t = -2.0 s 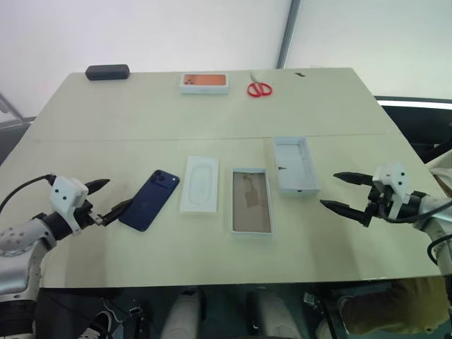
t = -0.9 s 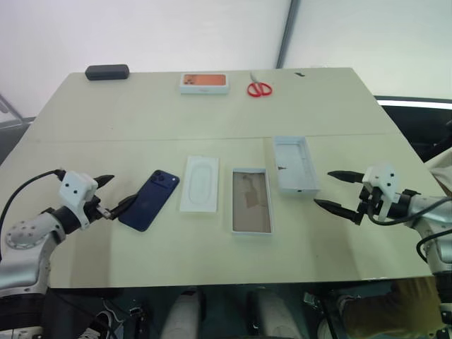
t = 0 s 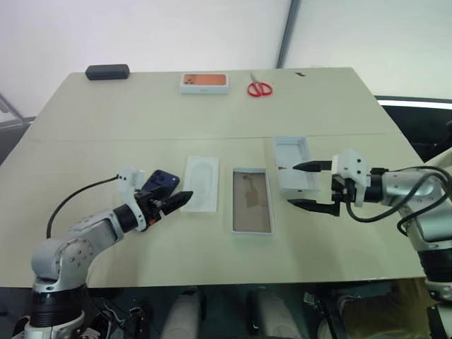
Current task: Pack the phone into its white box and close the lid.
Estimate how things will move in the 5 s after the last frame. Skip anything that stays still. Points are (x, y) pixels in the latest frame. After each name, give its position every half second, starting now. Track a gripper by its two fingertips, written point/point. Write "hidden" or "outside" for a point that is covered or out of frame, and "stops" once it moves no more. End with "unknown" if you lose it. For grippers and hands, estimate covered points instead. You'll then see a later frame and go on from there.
white insert tray: (200, 184) (201, 184) (208, 186) (212, 185) (216, 182) (204, 172) (204, 168) (206, 157) (213, 161) (228, 165) (231, 168)
white box base with brown interior: (251, 201) (251, 201) (251, 201) (253, 201) (255, 201) (255, 201) (255, 201) (238, 183) (234, 174) stops
left gripper: (172, 187)/(194, 191) (200, 191)/(205, 189) (205, 197)/(207, 195) (205, 197)/(207, 195) (203, 196)/(206, 194) (191, 187)/(193, 185) (191, 184)/(194, 182) (193, 175)/(195, 173) (198, 178)/(201, 176) (215, 179)/(217, 177) (218, 180)/(221, 178)
right gripper: (292, 167)/(287, 201) (293, 169)/(287, 201) (295, 167)/(287, 199) (294, 167)/(287, 200) (293, 167)/(286, 200) (268, 186)/(265, 222) (250, 220)/(251, 237) (232, 208)/(231, 211) (232, 183)/(230, 212) (282, 162)/(273, 191) (280, 164)/(269, 192)

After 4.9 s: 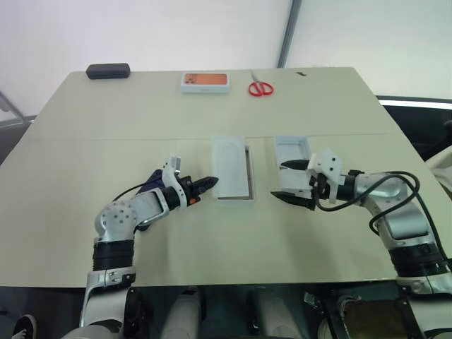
white insert tray: (230, 166) (233, 174) (233, 173) (233, 173) (236, 173) (238, 173) (240, 173) (241, 173) (240, 173) (235, 174) (231, 174)
left gripper: (217, 180)/(219, 178) (224, 179)/(227, 177) (195, 160)/(208, 163) (179, 153)/(196, 159) (175, 154)/(192, 159) (175, 154)/(193, 159) (176, 154)/(194, 159) (177, 154)/(195, 159) stops
right gripper: (280, 164)/(270, 192) (277, 163)/(267, 191) (245, 160)/(241, 170) (227, 164)/(226, 167) (227, 168)/(227, 170) (226, 167)/(226, 169) (226, 171)/(226, 173) (221, 167)/(221, 169) (234, 167)/(234, 169) (231, 173)/(231, 175) (227, 174)/(227, 176)

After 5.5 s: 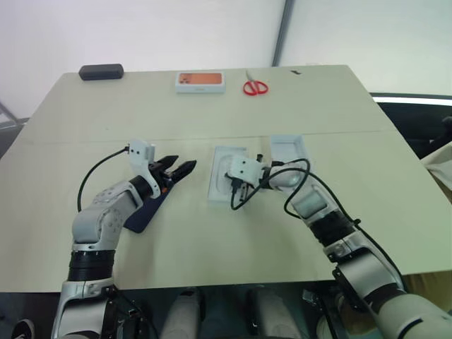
dark blue phone: (148, 201) (144, 202) (145, 202) (145, 202) (145, 202) (145, 202) (145, 202) (145, 202) (147, 202) (153, 203) (159, 203)
white insert tray: (228, 174) (225, 174) (228, 175) (230, 179) (232, 189) (232, 199) (232, 201) (232, 201) (233, 201) stops
white box base with brown interior: (228, 176) (225, 176) (228, 176) (230, 180) (232, 191) (232, 201) (232, 202) (232, 202) (233, 203) stops
left gripper: (179, 155)/(197, 161) (172, 154)/(190, 162) (165, 157)/(182, 165) (168, 157)/(186, 165) (169, 158)/(186, 165) (168, 159)/(186, 166) (146, 168)/(163, 175) (125, 181)/(141, 188) (135, 191)/(148, 197) (145, 196)/(158, 200) (158, 199)/(171, 200)
right gripper: (225, 174)/(225, 176) (224, 187)/(221, 208) (220, 187)/(215, 210) (222, 198)/(220, 210) (223, 207)/(223, 222) (221, 209)/(220, 238) (203, 196)/(202, 212) (185, 191)/(184, 195) (176, 200)/(176, 204) (175, 202)/(175, 206) (179, 199)/(179, 203)

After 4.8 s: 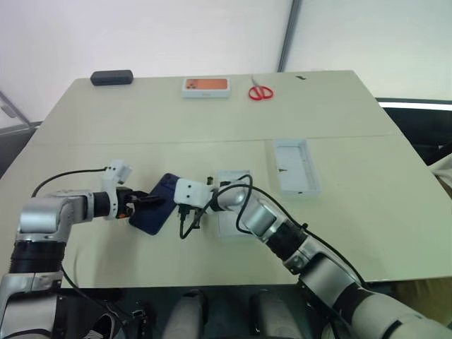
dark blue phone: (157, 204) (162, 202) (157, 204) (159, 201) (157, 202) (157, 197) (158, 191) (160, 188) stops
white insert tray: (236, 202) (236, 202) (233, 201) (232, 201) (233, 201) (234, 201) (235, 201) (236, 201) (235, 201) (210, 197) (201, 189)
white box base with brown interior: (236, 203) (236, 203) (233, 203) (232, 203) (233, 203) (234, 202) (235, 202) (236, 202) (235, 202) (210, 198) (201, 191)
left gripper: (152, 196)/(166, 199) (166, 202)/(177, 200) (162, 205)/(170, 202) (163, 204)/(169, 200) (161, 205)/(166, 202) (162, 200)/(166, 196) (163, 192)/(166, 188) (165, 189)/(168, 185) stops
right gripper: (177, 200)/(177, 203) (180, 198)/(180, 202) (178, 198)/(178, 202) (178, 198)/(178, 201) (180, 197)/(180, 200) (197, 205)/(198, 216) (218, 216)/(221, 236) (228, 221)/(230, 242) (227, 222)/(229, 238) (201, 217)/(202, 233) (191, 208)/(189, 224)

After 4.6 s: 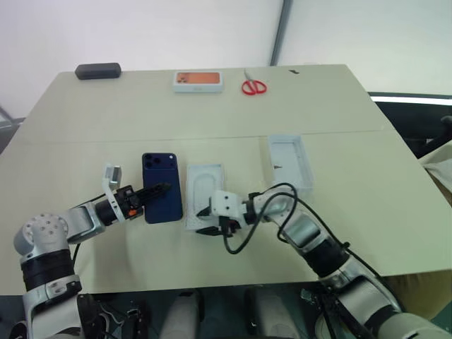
dark blue phone: (162, 188) (163, 189) (165, 188) (189, 186) (194, 186) (195, 186) (196, 187) (199, 188) (197, 189) (208, 189) (237, 182)
white insert tray: (205, 196) (201, 188) (201, 188) (198, 188) (197, 189) (197, 189) (198, 189) (199, 189) (197, 189) (208, 189) (237, 182)
white box base with brown interior: (205, 197) (201, 189) (201, 189) (198, 190) (197, 190) (197, 190) (198, 190) (199, 190) (197, 190) (208, 191) (237, 184)
left gripper: (168, 189)/(172, 185) (168, 190)/(172, 186) (170, 189)/(174, 184) (194, 188)/(197, 184) (198, 186)/(203, 182) (197, 183)/(205, 179) (186, 179)/(193, 176) (170, 172)/(175, 170) (172, 179)/(175, 178) (189, 180)/(191, 183) (218, 172)/(220, 175)
right gripper: (196, 215)/(196, 232) (189, 206)/(188, 222) (205, 184)/(203, 218) (227, 174)/(220, 205) (228, 172)/(220, 202) (223, 172)/(215, 203) (222, 173)/(215, 201) (224, 174)/(218, 198) (220, 179)/(220, 180) (227, 186)/(226, 189) (256, 182)/(256, 184)

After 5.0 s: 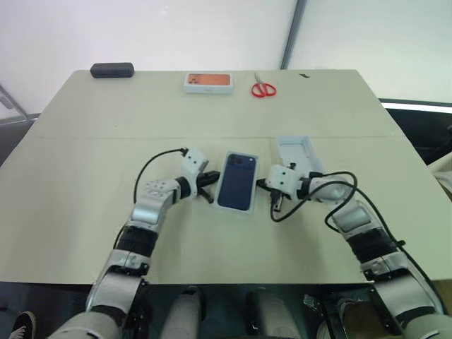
dark blue phone: (237, 182) (248, 183) (258, 184) (266, 185) (263, 186) (263, 186) (261, 187) stops
white insert tray: (237, 182) (248, 183) (258, 184) (266, 186) (263, 186) (263, 187) (261, 188) stops
white box base with brown interior: (237, 184) (248, 185) (258, 186) (266, 187) (263, 188) (263, 189) (261, 189) stops
white box lid: (300, 165) (303, 163) (306, 161) (309, 159) (309, 159) (309, 159) (309, 159) (309, 159) (307, 158) stops
left gripper: (218, 172)/(220, 175) (227, 174)/(230, 177) (236, 176)/(239, 178) (243, 178)/(246, 180) (242, 178)/(244, 179) (238, 174)/(244, 181) (225, 169)/(241, 187) (202, 167)/(218, 187) (203, 166)/(218, 190) (205, 165)/(220, 190) (207, 164)/(223, 190)
right gripper: (256, 182)/(256, 184) (266, 181)/(266, 183) (276, 180)/(276, 183) (282, 181)/(283, 184) (281, 182)/(281, 185) (281, 183)/(281, 186) (285, 168)/(280, 196) (302, 162)/(292, 189) (300, 153)/(287, 178) (297, 149)/(287, 174) (295, 149)/(291, 173)

